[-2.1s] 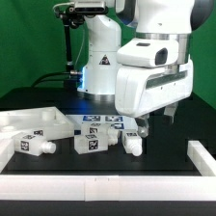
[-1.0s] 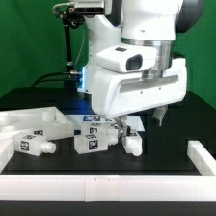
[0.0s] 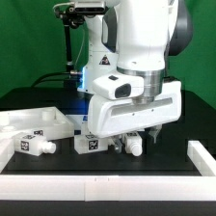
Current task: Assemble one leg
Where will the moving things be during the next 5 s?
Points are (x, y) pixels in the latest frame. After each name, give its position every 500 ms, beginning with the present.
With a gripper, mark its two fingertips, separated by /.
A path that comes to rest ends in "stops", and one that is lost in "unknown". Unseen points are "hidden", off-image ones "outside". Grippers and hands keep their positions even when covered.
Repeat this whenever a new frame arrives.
white table leg with tags: (132, 142) (136, 140) (147, 129) (154, 121) (153, 123) (151, 126) stops
gripper: (121, 152)/(148, 145) (129, 150)/(141, 147) (153, 129)/(163, 126) (153, 129)/(164, 126) (152, 132)/(162, 129) (148, 134)/(164, 130) (124, 113)/(148, 108) (107, 104)/(132, 100) (77, 103)/(104, 97) (71, 103)/(99, 97) (46, 103)/(75, 98)

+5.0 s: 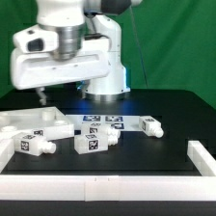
white table leg with tags: (100, 130) (100, 130) (100, 130) (100, 130) (100, 130) (100, 130) (100, 130) (100, 130) (100, 130) (102, 131) (108, 131)
white square tabletop: (30, 125) (30, 125) (30, 125) (30, 125) (31, 124) (32, 124) (33, 124) (35, 123) (39, 123) (46, 119) (62, 111)
gripper: (46, 103)/(75, 98) (40, 106)/(69, 101) (21, 105)/(50, 101) (16, 106)/(45, 103) outside/(19, 107) outside/(13, 118) outside/(15, 125) outside/(4, 127) (0, 127)/(3, 127) (11, 113)/(13, 112) (22, 101)/(25, 101)

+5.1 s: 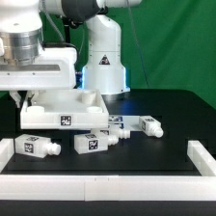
white square tabletop: (65, 109) (85, 112) (108, 123) (130, 139) (148, 151) (154, 155) (157, 156) (154, 157) (152, 157) (155, 159) (157, 160)
gripper: (23, 106)/(26, 106) (38, 103)/(41, 103) (74, 116)/(76, 116) (79, 120)/(82, 120) (107, 139)/(110, 139) (107, 143)/(110, 143) (108, 147)/(111, 148) (103, 151)/(106, 152) (100, 154)/(103, 154) (108, 154)/(111, 155) (107, 152)/(110, 153)

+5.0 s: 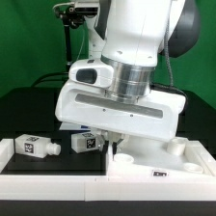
gripper: (107, 152)/(110, 153) (104, 157)/(108, 158) (104, 160)/(108, 161) (97, 159)/(116, 163) (91, 132)/(127, 139) (89, 111)/(126, 115) (78, 113)/(113, 118) (66, 113)/(99, 118) (60, 115)/(84, 123) (54, 116)/(77, 123) (65, 117)/(79, 122)

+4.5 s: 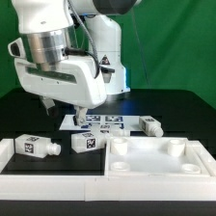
white table leg with tags: (92, 142) (92, 142) (92, 142) (92, 142) (92, 142) (92, 141) (90, 138) (91, 123) (109, 101) (143, 98) (161, 102)
white table leg with tags: (109, 132) (109, 132) (109, 132) (109, 132) (109, 132) (109, 131) (108, 128) (107, 123) stops
gripper: (54, 116)/(77, 123) (65, 117)/(79, 122) (68, 114)/(83, 121) (63, 118)/(76, 128) (66, 127)/(80, 137) (73, 134)/(86, 146) (76, 138)/(82, 143) (70, 123)/(75, 127) (83, 104)/(92, 107) (115, 94)/(127, 95) (153, 95)/(168, 94)

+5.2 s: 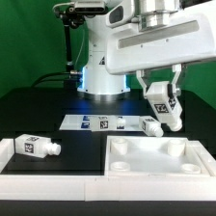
white table leg with tags: (165, 105) (191, 116) (168, 118) (168, 119) (172, 118) (175, 119) (173, 121) (179, 125) (188, 135) (193, 143) (193, 148)
gripper: (153, 98)/(169, 96) (180, 104)/(198, 101) (161, 105)/(180, 106) (161, 106)/(180, 108) (164, 105)/(183, 106) (167, 106)/(186, 107) (168, 109)/(187, 110) (171, 112)/(191, 114) (182, 124)/(201, 125) (187, 129)/(206, 131) (185, 136)/(203, 138)

